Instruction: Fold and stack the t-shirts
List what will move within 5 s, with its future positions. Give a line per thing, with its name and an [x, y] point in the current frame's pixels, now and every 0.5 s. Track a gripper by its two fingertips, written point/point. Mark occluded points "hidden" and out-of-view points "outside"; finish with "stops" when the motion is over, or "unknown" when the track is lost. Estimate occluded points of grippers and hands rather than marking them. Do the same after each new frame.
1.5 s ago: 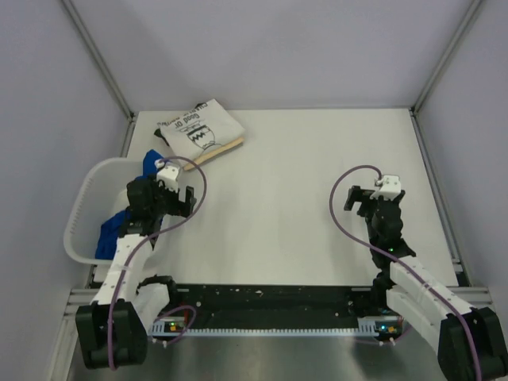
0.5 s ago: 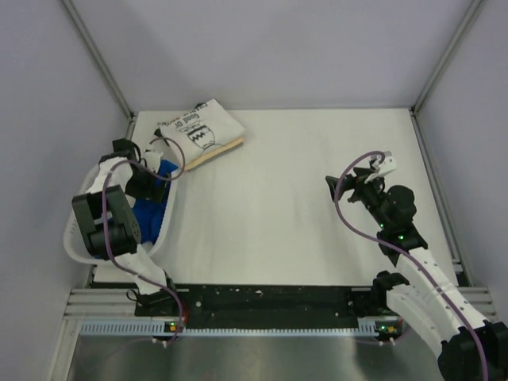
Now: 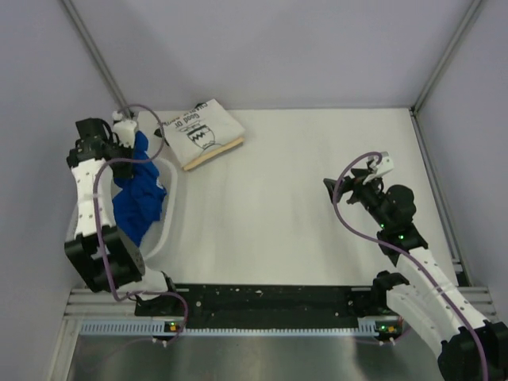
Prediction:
blue t-shirt: [136, 197] [189, 192] [241, 187] [279, 185] [292, 187] [304, 189] [320, 205] [328, 219] [331, 222] [322, 177] [304, 124]
robot's left gripper: [131, 172]/[132, 172] [193, 126]/[193, 126] [260, 155]/[263, 158] [219, 135]/[238, 145] [175, 137]/[197, 148] [173, 135]/[195, 148] [220, 141]/[233, 166] [268, 176]/[272, 199] [276, 183]/[276, 184] [251, 130]/[251, 130] [213, 114]/[213, 114]
robot's right gripper: [326, 178]/[351, 169] [320, 165]/[344, 149] [311, 182]/[329, 167] [281, 226]/[294, 209] [265, 203]/[273, 194] [263, 176]/[263, 176] [339, 148]/[339, 147] [349, 149]/[349, 149] [356, 147]/[356, 147] [380, 111]/[381, 111] [372, 127]/[372, 127]

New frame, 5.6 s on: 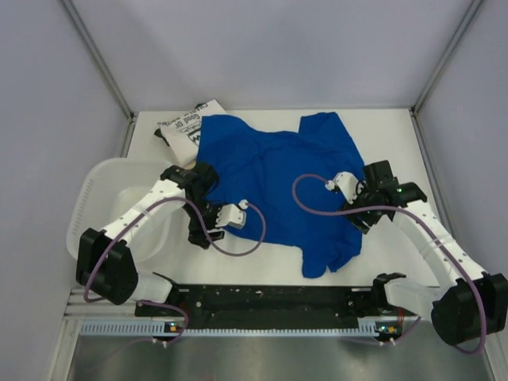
blue t-shirt: [283, 184] [283, 184] [283, 184] [281, 185] [281, 185] [281, 185] [282, 179] [293, 150] [325, 129] [313, 169] [333, 131]
robot's left gripper: [211, 231]/[207, 247] [234, 192]/[233, 210] [232, 196]/[234, 205] [196, 216]/[198, 227] [190, 220]/[191, 235] [188, 217]/[189, 228] [193, 222]/[193, 222] [190, 144]/[190, 144] [164, 100]/[164, 100] [178, 108]/[178, 108] [221, 69]/[221, 69]
robot's right gripper: [356, 226]/[367, 210] [357, 189]/[379, 190] [355, 198]/[368, 200] [358, 184]/[376, 188] [351, 200]/[367, 212] [334, 251]/[353, 265] [335, 259]/[335, 259] [386, 131]/[386, 132] [441, 94]/[442, 94] [417, 89]/[417, 89] [472, 42]/[472, 42]

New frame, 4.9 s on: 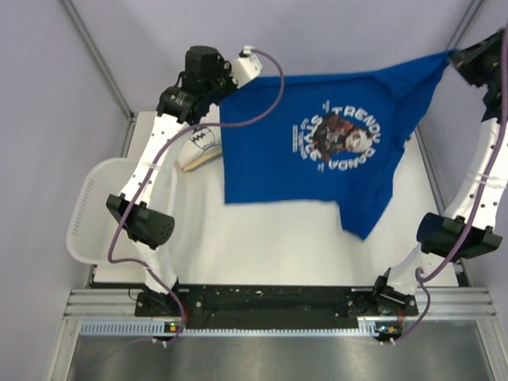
blue t-shirt: [324, 139] [361, 114] [326, 173] [320, 189] [322, 182] [320, 180] [320, 179] [320, 179] [322, 179] [322, 192] [322, 206]
robot's left gripper: [221, 80]/[221, 80] [240, 106]/[240, 106] [233, 205]/[233, 205] [226, 219]/[226, 219] [233, 186]/[233, 186] [231, 183]/[231, 183] [231, 162]/[235, 169] [225, 194]/[226, 207] [229, 196]/[229, 196] [225, 235]/[225, 235] [219, 224]/[222, 234]
robot's right gripper: [451, 54]/[451, 55] [457, 113]/[457, 114] [393, 218]/[394, 218] [392, 222]/[392, 223] [393, 206]/[393, 207] [393, 192]/[393, 192] [401, 171]/[415, 186] [400, 224]/[408, 243] [405, 235]/[405, 236] [415, 241]/[415, 242] [420, 210]/[430, 236]

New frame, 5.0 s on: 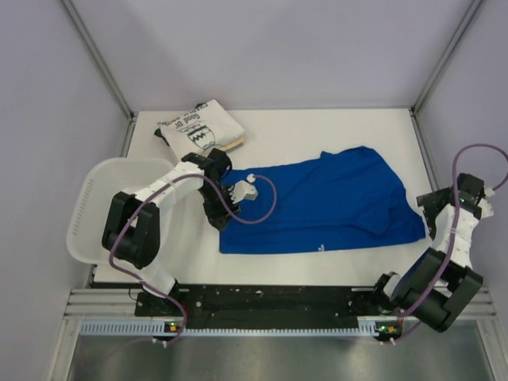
blue t-shirt: [322, 206] [322, 206] [322, 206] [322, 206] [321, 206] [321, 206] [315, 204] [313, 203] [313, 204] [312, 215] [310, 230]
robot's left gripper: [220, 221]/[223, 231] [236, 226]/[238, 235] [228, 216]/[232, 225] [219, 208]/[224, 217] [212, 203]/[218, 212] [223, 206]/[228, 214] [208, 203]/[215, 210] [226, 224]/[230, 240] [221, 243]/[222, 248] [219, 258]/[219, 258] [211, 260]/[210, 268]
robot's right gripper: [421, 207]/[431, 233] [374, 211]/[392, 226] [373, 223]/[375, 225] [362, 201]/[365, 203] [342, 172]/[352, 175] [356, 194]/[356, 194] [342, 185]/[356, 189] [409, 222]/[416, 239] [404, 235]/[405, 236] [414, 239]/[414, 239] [425, 227]/[422, 257]

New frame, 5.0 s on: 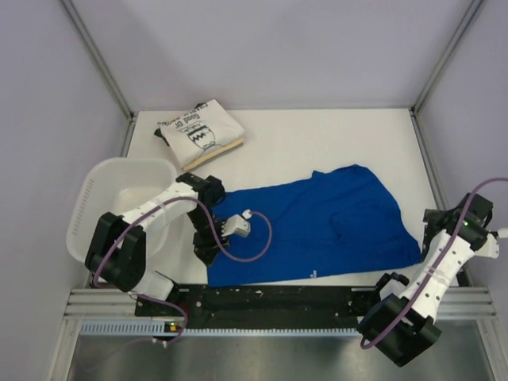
blue t-shirt: [310, 231] [310, 231] [310, 231] [310, 231] [311, 235] [311, 240] stops
robot's left gripper: [211, 256]/[210, 265] [202, 200]/[209, 208] [206, 187]/[213, 195] [210, 195]/[211, 197] [210, 195]/[210, 195] [208, 219]/[208, 219] [210, 234]/[210, 234] [211, 233]/[211, 233] [212, 223]/[212, 223] [208, 224]/[208, 224] [206, 229]/[206, 229]
robot's right gripper: [427, 223]/[425, 254] [344, 130]/[363, 132] [332, 166]/[344, 156] [338, 168]/[338, 168] [347, 158]/[347, 158] [365, 191]/[365, 191] [363, 196]/[381, 204] [349, 196]/[357, 198] [355, 198]/[355, 198] [396, 203]/[396, 204] [400, 213]/[400, 214]

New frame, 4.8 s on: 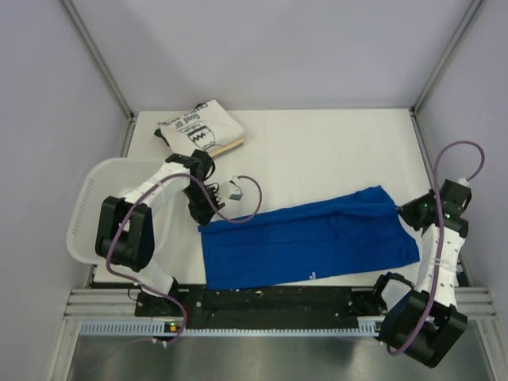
blue t-shirt: [312, 243] [313, 244] [313, 244] [313, 244] [313, 244] [309, 246] [310, 246] [312, 245] [316, 234] [317, 229] [310, 216]
robot's left gripper: [207, 227]/[207, 227] [206, 238]/[206, 238] [203, 240]/[204, 246] [209, 228]/[211, 235] [210, 229]/[212, 235] [210, 225]/[213, 231] [212, 216]/[215, 222] [209, 211]/[216, 221] [206, 217]/[206, 217] [208, 218]/[210, 220] [219, 222]/[220, 224]
robot's right gripper: [399, 209]/[399, 210] [402, 228]/[403, 228] [399, 204]/[408, 217] [345, 206]/[356, 207] [355, 215]/[355, 215] [340, 254]/[341, 254] [332, 222]/[347, 225] [376, 196]/[384, 200] [374, 173]/[376, 174] [392, 167]/[398, 171] [387, 195]/[387, 196]

